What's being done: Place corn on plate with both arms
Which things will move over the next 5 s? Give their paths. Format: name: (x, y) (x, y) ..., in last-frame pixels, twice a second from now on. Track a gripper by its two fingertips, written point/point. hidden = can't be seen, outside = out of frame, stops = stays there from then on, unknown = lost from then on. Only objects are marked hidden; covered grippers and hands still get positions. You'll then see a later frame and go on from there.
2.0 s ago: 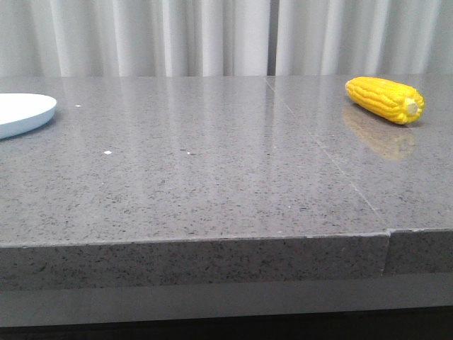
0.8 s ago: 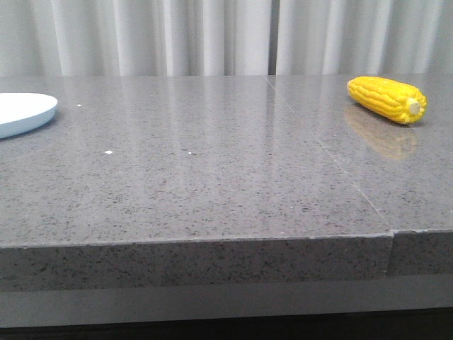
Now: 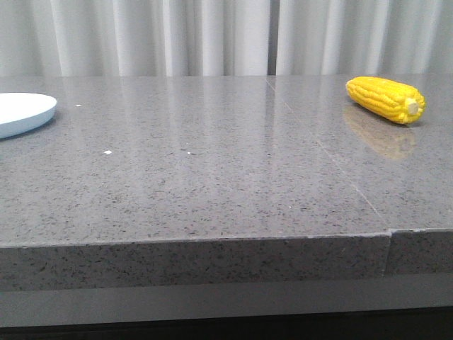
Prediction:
light blue plate: (0, 116) (0, 116) (0, 116) (0, 116) (0, 116) (0, 116) (0, 116) (21, 77) (131, 94) (179, 115) (183, 128)
robot's left gripper: outside outside outside outside outside outside outside outside (74, 49)/(74, 48) (117, 97)/(118, 96) (104, 99)/(128, 90)

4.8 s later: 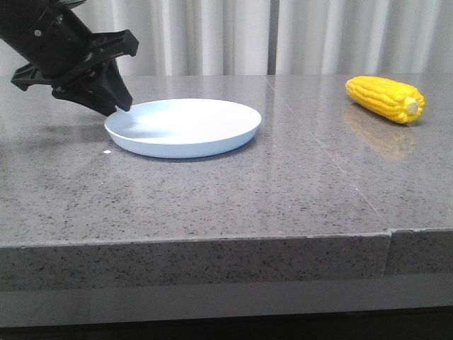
yellow corn cob: (386, 100) (386, 100) (386, 100) (386, 100) (386, 100) (386, 100) (386, 100) (391, 99) (361, 27) (236, 38) (186, 98)
robot's left gripper: (112, 101)/(124, 97) (101, 13)/(129, 7) outside outside stops
robot's right gripper: outside outside outside outside outside (413, 34)/outside (372, 84)/(414, 81) (374, 96)/(402, 94) (360, 28)/(391, 26) (212, 18)/(246, 23) (166, 93)/(198, 96)

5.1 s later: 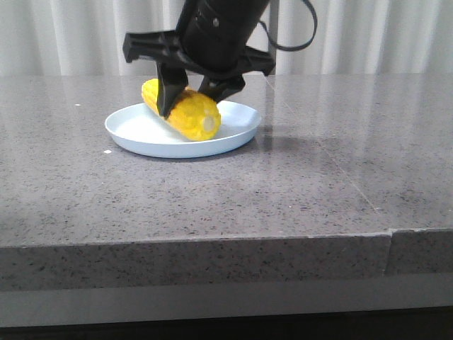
robot's right gripper: (166, 104)/(198, 106) (176, 36)/(225, 41) outside outside outside outside outside outside outside outside outside

